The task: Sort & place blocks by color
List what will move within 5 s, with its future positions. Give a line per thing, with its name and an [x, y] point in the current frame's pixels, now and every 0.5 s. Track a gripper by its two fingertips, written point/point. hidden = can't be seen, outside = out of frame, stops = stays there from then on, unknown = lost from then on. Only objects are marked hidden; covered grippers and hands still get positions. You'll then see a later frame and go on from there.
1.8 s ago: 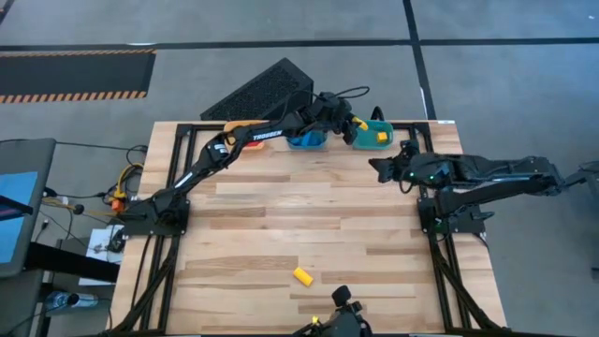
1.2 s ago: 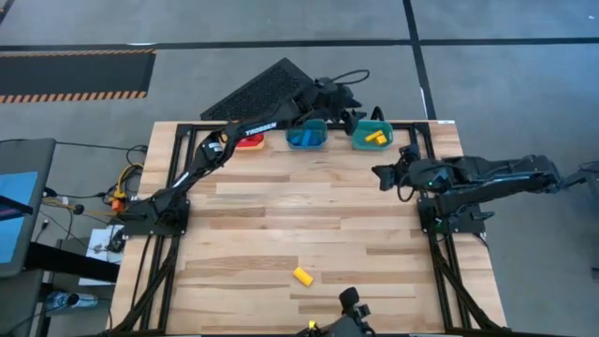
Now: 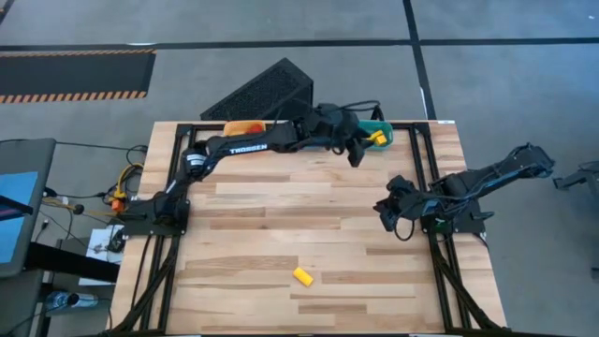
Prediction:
yellow cylinder block: [302, 276] [302, 276] [302, 276] [302, 276] [302, 276] hidden hidden hidden [310, 213] [308, 209] hidden
robot's left gripper: [371, 138]/[374, 143] [342, 150]/[345, 156] [315, 189]/[318, 194] [277, 185]/[279, 191] [280, 222]/[280, 230] [285, 252]/[282, 261] [286, 250]/[281, 266] [299, 240]/[296, 255] [311, 206]/[313, 213] [311, 205]/[313, 210] [311, 193]/[312, 195]
robot's right gripper: [373, 207]/[376, 203] [368, 204]/[371, 200] [356, 208]/[359, 202] [317, 218]/[318, 211] [302, 272]/[304, 255] [298, 288]/[304, 272] [305, 285]/[310, 272] [308, 250]/[311, 243] [311, 222]/[315, 213] [305, 214]/[308, 205] [305, 199]/[310, 188]

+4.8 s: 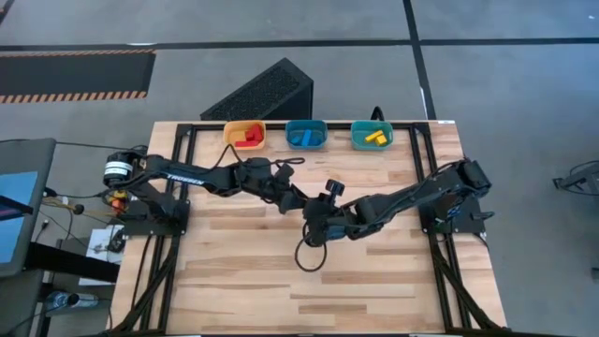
yellow cylinder block: hidden [320, 167] [334, 152] [356, 129] [366, 121] [365, 126] [364, 131] stops
robot's left gripper: [312, 202]/[312, 204] [309, 168]/[311, 170] [340, 152]/[343, 154] [354, 126]/[357, 128] [364, 116]/[367, 118] [362, 122]/[368, 125] [370, 88]/[373, 92] [368, 126]/[368, 126] [313, 144]/[313, 144] [249, 151]/[249, 151] [242, 172]/[242, 172]
robot's right gripper: [304, 210]/[308, 200] [322, 175]/[328, 162] [356, 163]/[362, 150] [371, 149]/[378, 138] [379, 129]/[387, 120] [382, 120]/[390, 113] [378, 132]/[382, 124] [379, 155]/[379, 152] [364, 186]/[364, 186] [369, 166]/[369, 165] [366, 169]/[366, 169]

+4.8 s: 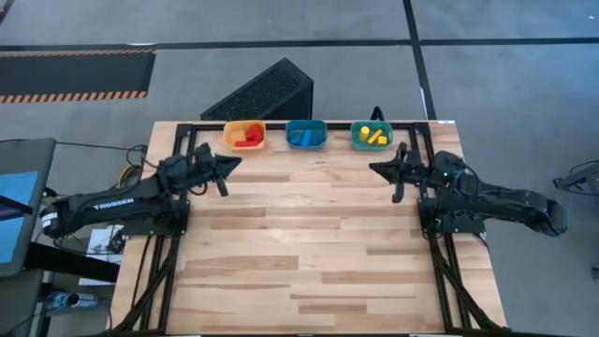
robot's left gripper: [242, 158]/[242, 158] [242, 170]/[242, 170] [237, 177]/[237, 177] [230, 175]/[230, 175] [233, 181]/[233, 181] [237, 185]/[237, 185] [235, 190]/[235, 190] [235, 180]/[235, 180] stops
robot's right gripper: [370, 166]/[370, 166] [370, 170]/[370, 170] [383, 192]/[383, 192] [379, 201]/[379, 201] [377, 203]/[377, 203] [376, 205]/[376, 205] [377, 212]/[377, 211] stops

